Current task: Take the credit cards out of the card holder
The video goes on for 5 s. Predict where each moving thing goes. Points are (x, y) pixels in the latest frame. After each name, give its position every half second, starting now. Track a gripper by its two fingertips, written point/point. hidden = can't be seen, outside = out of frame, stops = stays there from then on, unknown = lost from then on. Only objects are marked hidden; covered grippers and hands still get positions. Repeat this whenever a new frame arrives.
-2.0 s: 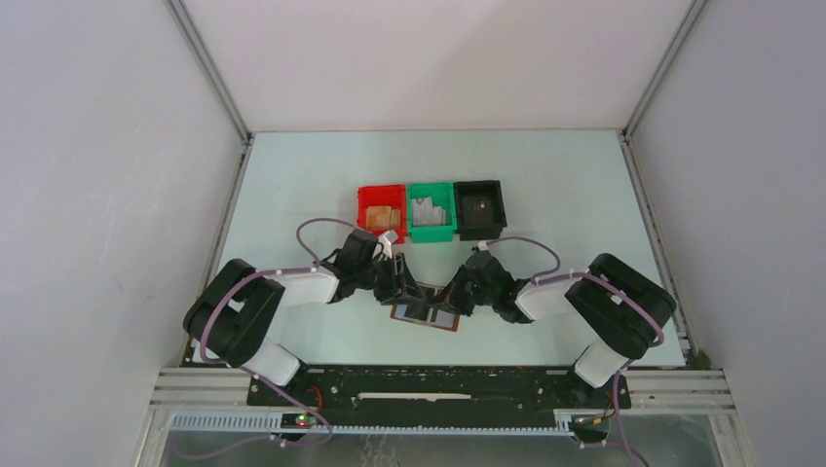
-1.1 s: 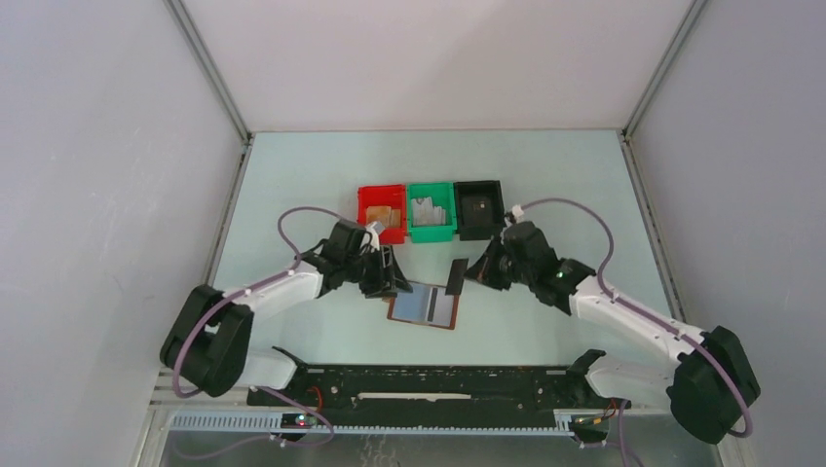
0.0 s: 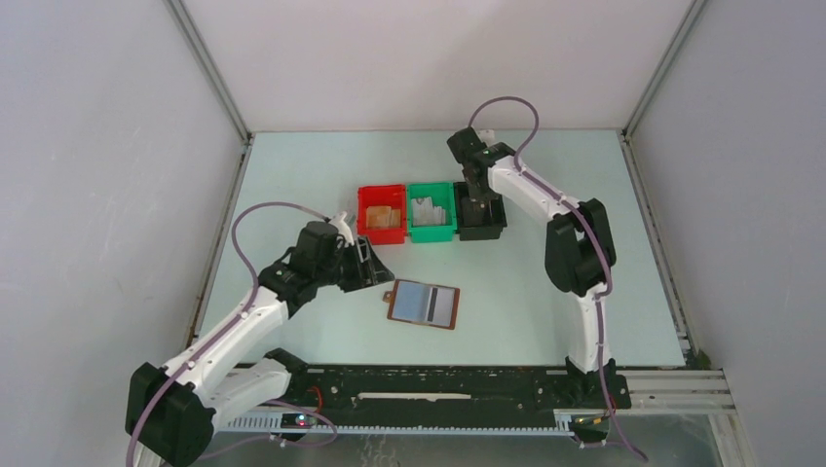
robot's left gripper: (377, 280)/(392, 276) (378, 285)/(395, 280) (413, 296)/(427, 291) (423, 309)/(436, 304) (423, 309)/(435, 303) (423, 310)/(434, 305) (423, 311)/(434, 306) (423, 311)/(434, 306) (424, 311)/(426, 310) (421, 304)/(427, 302) (423, 301)/(423, 301)
robot's right gripper: (492, 197)/(492, 197) (483, 196)/(492, 196) (467, 284)/(474, 286) (446, 291)/(452, 295) (443, 298)/(448, 302) (443, 300)/(449, 303) (445, 302)/(451, 305) (442, 302)/(447, 305) stops

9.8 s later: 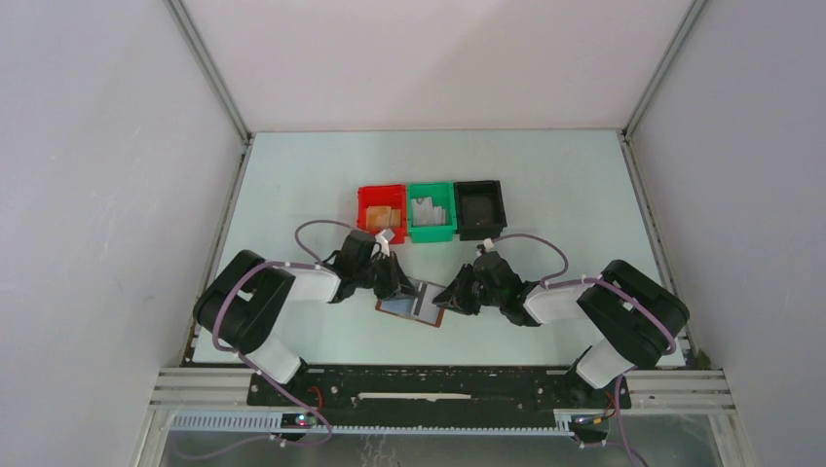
silver card with black stripe: (426, 302) (426, 301) (421, 302) (419, 303) (419, 302) (414, 302) (406, 300) (402, 276) (396, 218) (415, 198) (427, 207)
robot's left gripper: (419, 294)/(419, 294) (420, 293)/(420, 293) (414, 294)/(414, 294) (412, 297)/(412, 297) (413, 297)/(413, 297) (404, 297)/(404, 297) (396, 298)/(396, 298) (393, 287)/(393, 287) (387, 212)/(387, 212) (415, 186)/(415, 186) (420, 201)/(420, 201)
robot's right gripper: (435, 301)/(438, 303) (435, 301)/(439, 303) (435, 301)/(438, 303) (436, 301)/(438, 303) (436, 301)/(439, 303) (439, 301)/(442, 303) (443, 303)/(447, 306) (444, 296)/(453, 301) (458, 284)/(468, 289) (477, 285)/(488, 290) (481, 288)/(492, 295)

